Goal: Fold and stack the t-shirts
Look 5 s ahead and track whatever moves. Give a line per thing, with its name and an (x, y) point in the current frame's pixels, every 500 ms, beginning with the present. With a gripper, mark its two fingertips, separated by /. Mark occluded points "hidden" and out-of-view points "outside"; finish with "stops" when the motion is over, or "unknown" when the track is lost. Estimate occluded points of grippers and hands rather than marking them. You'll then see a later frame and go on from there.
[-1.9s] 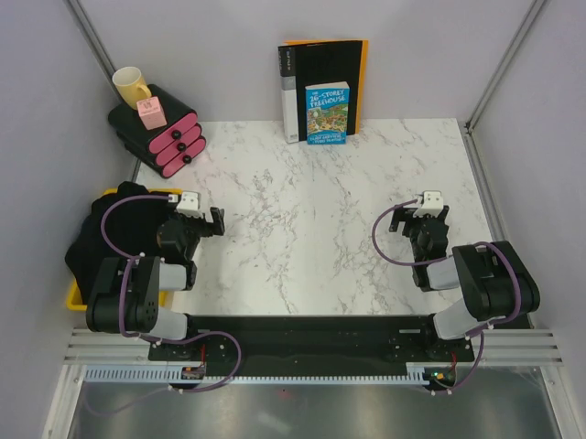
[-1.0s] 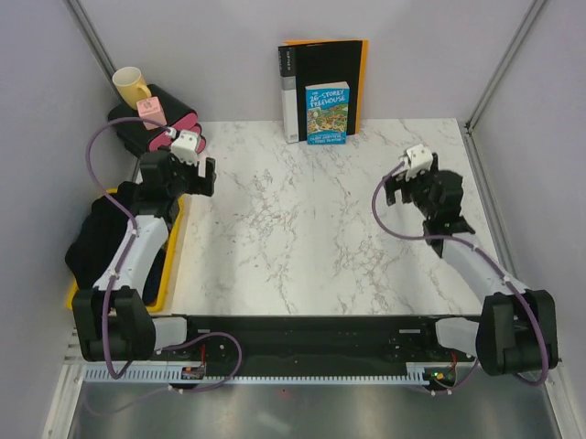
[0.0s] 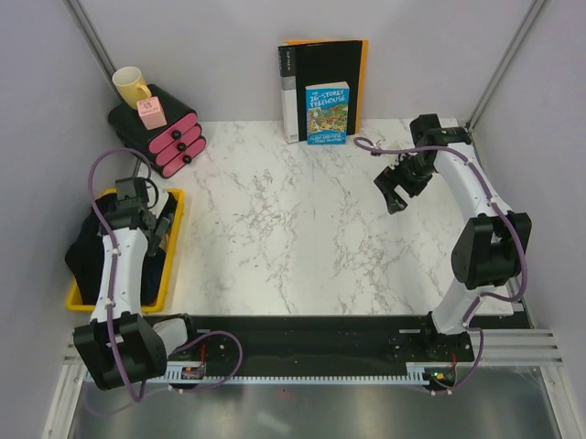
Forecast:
black t-shirt: (117, 240) (146, 237) (219, 229) (291, 222) (296, 189) (295, 188) (282, 200) (276, 195) (287, 189) (300, 165) (312, 140)
robot's left gripper: (109, 238)/(140, 251) (126, 232)/(126, 232) (163, 125)/(163, 125) (288, 153)/(288, 153) (293, 129)/(293, 129) (293, 121)/(293, 121) (276, 134)/(276, 134) (277, 135)/(277, 135) (275, 135)/(275, 135) (250, 144)/(250, 144) (251, 115)/(251, 115)
robot's right gripper: (389, 211)/(405, 193) (383, 207)/(398, 186) (377, 185)/(396, 163) (368, 172)/(389, 150) (346, 208)/(355, 185) (335, 193)/(347, 171) (334, 190)/(340, 163) (316, 212)/(316, 183) (308, 182)/(308, 182) (362, 139)/(362, 139) (395, 86)/(395, 86)

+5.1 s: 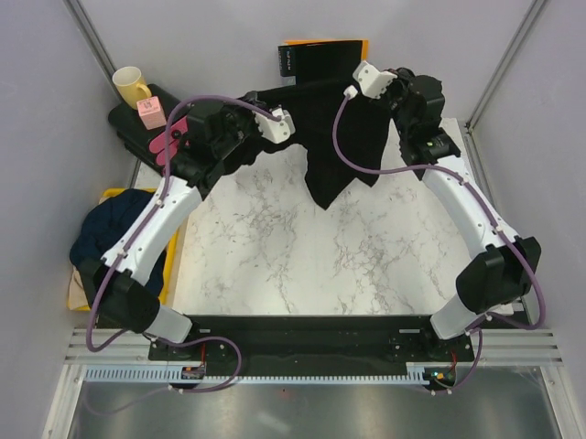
black t-shirt: (316, 133) (322, 133) (307, 188) (299, 215) stops
robot's left gripper: (255, 94)/(255, 94) (259, 105)/(259, 105) (249, 236)/(244, 261) (242, 208)/(239, 241) (228, 234)/(226, 263) (225, 260)/(222, 286) (227, 262)/(226, 283) (226, 266)/(226, 282) (226, 245)/(228, 261) (229, 249)/(229, 249) (229, 241)/(229, 241)
robot's right gripper: (403, 70)/(403, 70) (408, 71)/(408, 71) (396, 233)/(396, 207) (408, 227)/(412, 200) (401, 230)/(406, 207) (403, 257)/(402, 234) (384, 254)/(382, 236) (382, 252)/(380, 236) (380, 249)/(379, 232) (378, 243)/(377, 233) (388, 239)/(388, 239)

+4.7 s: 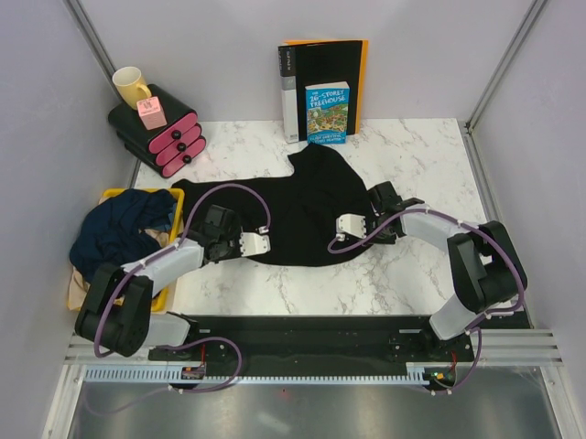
black t-shirt: (293, 213) (299, 212) (316, 223) (313, 232) (307, 229) stops
robot's left gripper: (228, 247)/(228, 247) (227, 241)/(227, 241) (216, 216)/(216, 216) (229, 236)/(229, 236) (218, 186)/(219, 214) (230, 200)/(227, 231) (238, 190)/(235, 220) (243, 192)/(241, 222) (244, 194)/(241, 224) (249, 199)/(246, 229) (249, 201)/(246, 231)
robot's right gripper: (378, 239)/(378, 239) (407, 215)/(407, 215) (432, 172)/(432, 172) (398, 176)/(398, 176) (393, 158)/(401, 140) (389, 215)/(390, 199) (382, 253)/(380, 237) (381, 254)/(380, 238) (381, 252)/(380, 241) (382, 251)/(380, 237) (377, 250)/(376, 238)

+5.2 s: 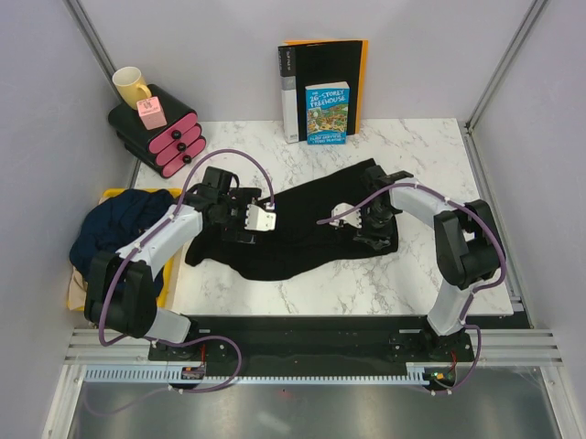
black t-shirt: (306, 228) (306, 228) (306, 228) (306, 228) (306, 228) (306, 228) (306, 228) (305, 227) (300, 212) (307, 166) (315, 105)
robot's left gripper: (249, 202)/(246, 232) (250, 204)/(246, 234) (252, 204)/(248, 234) (252, 207)/(248, 237) (257, 212)/(252, 242) (256, 211)/(244, 238) (258, 216)/(243, 238) (248, 222)/(248, 222) (245, 152)/(245, 152) (209, 94)/(209, 94) (196, 28)/(196, 28)
robot's right gripper: (375, 249)/(374, 237) (370, 246)/(369, 233) (374, 256)/(372, 242) (373, 253)/(372, 239) (377, 240)/(376, 238) (379, 234)/(379, 234) (382, 196)/(382, 196) (383, 196)/(383, 196) (393, 174)/(393, 174) (454, 84)/(454, 84) outside

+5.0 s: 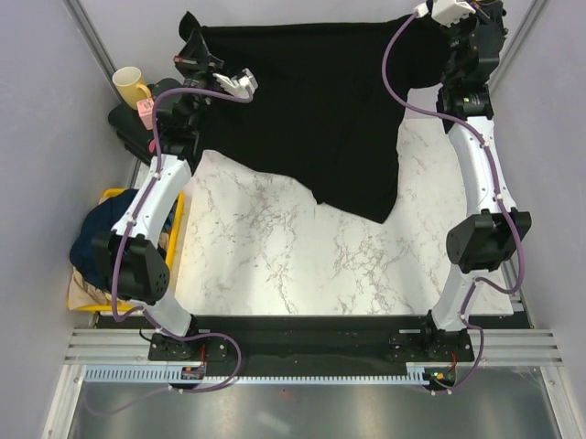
black t-shirt: (315, 103) (325, 150) (323, 158) (333, 153) (367, 52) (382, 103) (343, 164) (342, 180) (340, 195) (336, 210) (330, 229)
blue paperback book: hidden (327, 113) hidden hidden (327, 113) (327, 115) (329, 127) (331, 151) (328, 165) (319, 173) (317, 175)
robot's left gripper: (198, 31)/(198, 31) (204, 127)/(204, 127) (183, 103)/(183, 103) (232, 61)/(232, 61) outside (234, 133)/(234, 133) (227, 167)/(227, 167) (226, 198)/(226, 198) (221, 228)/(221, 228) (216, 252)/(216, 252) (210, 230)/(202, 252)
robot's right gripper: outside (484, 82)/(484, 82) (542, 27)/(542, 27) (502, 29)/(502, 29) outside (512, 106)/(512, 106) (471, 124)/(471, 124) (447, 179)/(447, 179) (439, 225)/(439, 225) (449, 250)/(449, 250) (449, 251)/(445, 234)

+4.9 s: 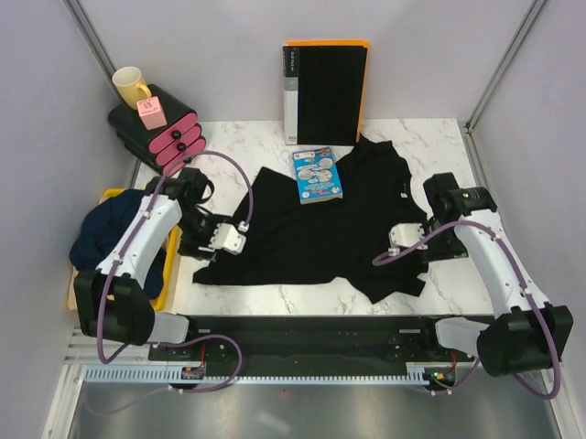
black t-shirt: (330, 229) (330, 229) (330, 229) (330, 229) (326, 226) (329, 219) (328, 219) (328, 219) (328, 219) (325, 222) (321, 239)
blue paperback book: (317, 175) (317, 175) (317, 175) (317, 175) (316, 169) (305, 157) (300, 156) stops
robot's left gripper: (210, 237)/(200, 260) (239, 197)/(239, 197) (267, 172)/(267, 172) (274, 183)/(274, 183) (264, 166)/(264, 166) (235, 167)/(235, 167) (227, 173)/(227, 173) (228, 156)/(230, 160) (239, 218)/(239, 218) (245, 225)/(245, 225) (236, 257)/(236, 257)
robot's right gripper: (452, 257)/(447, 239) (402, 167)/(402, 167) (388, 159)/(388, 159) (385, 160)/(385, 160) (390, 159)/(390, 159) (429, 166)/(429, 166) (418, 170)/(425, 163) (403, 154)/(405, 151) (391, 217)/(391, 217) (374, 234)/(374, 234) (384, 269)/(384, 269)

